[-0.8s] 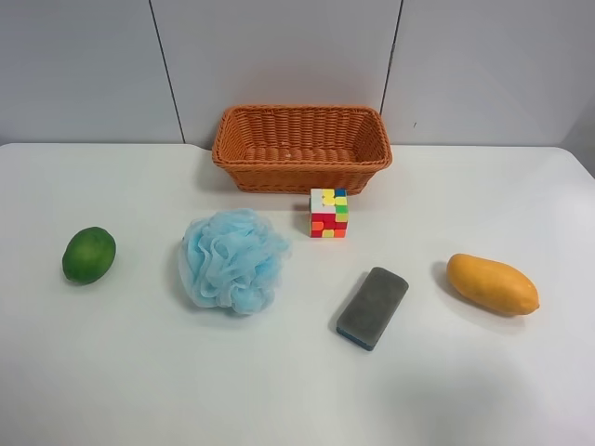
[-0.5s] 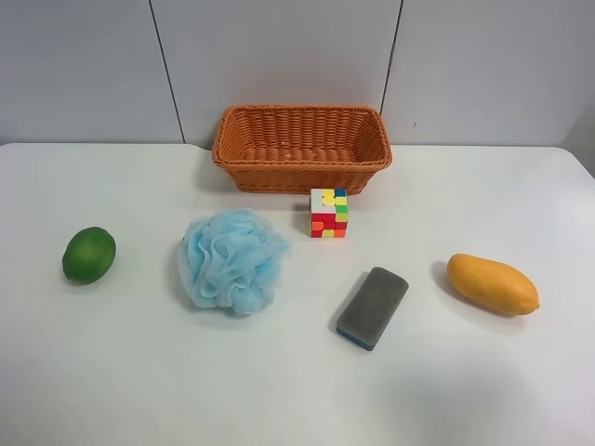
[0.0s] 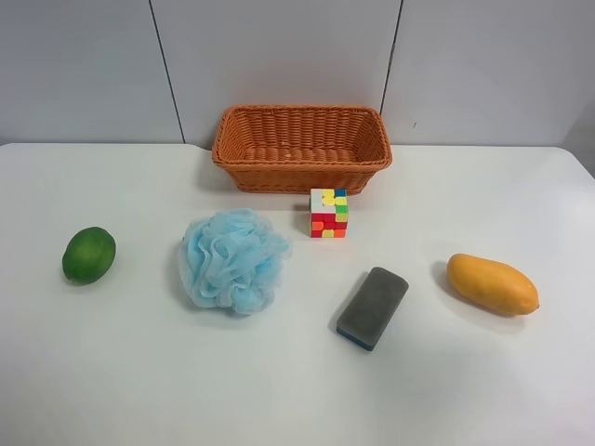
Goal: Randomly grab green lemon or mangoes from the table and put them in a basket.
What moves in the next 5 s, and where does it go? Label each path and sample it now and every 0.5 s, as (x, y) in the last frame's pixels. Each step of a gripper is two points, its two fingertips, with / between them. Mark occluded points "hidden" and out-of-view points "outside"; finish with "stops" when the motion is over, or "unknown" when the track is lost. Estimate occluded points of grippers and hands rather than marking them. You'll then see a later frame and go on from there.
yellow mango: (493, 284) (493, 284) (493, 284) (493, 284) (493, 284) (494, 283) (504, 266) (515, 213) (451, 111) (371, 102) (335, 122)
black robot gripper: outside (545, 228)/(591, 198) (487, 265)/(528, 226) (474, 309)/(507, 259) (478, 311)/(508, 261) (482, 307)/(505, 265) (490, 289)/(512, 251) (495, 236)/(524, 200) (428, 134)/(467, 102) (352, 121)/(388, 97) (317, 139)/(352, 118)

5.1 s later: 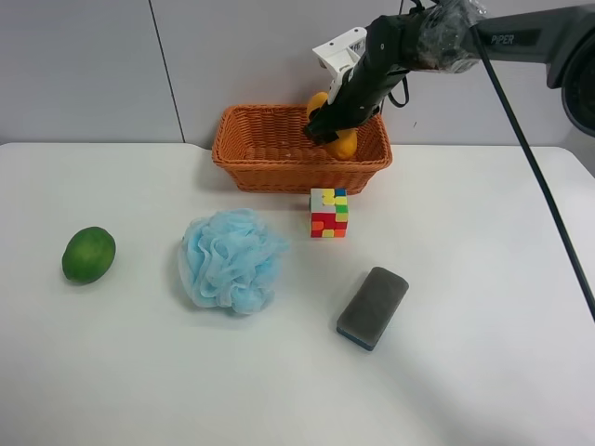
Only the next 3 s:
yellow mango: (332, 125) (321, 151) (316, 148) stops
black robot gripper: (314, 142)/(349, 122) (312, 146)/(360, 122) (329, 134)/(382, 107) (387, 70)/(458, 41) outside outside outside

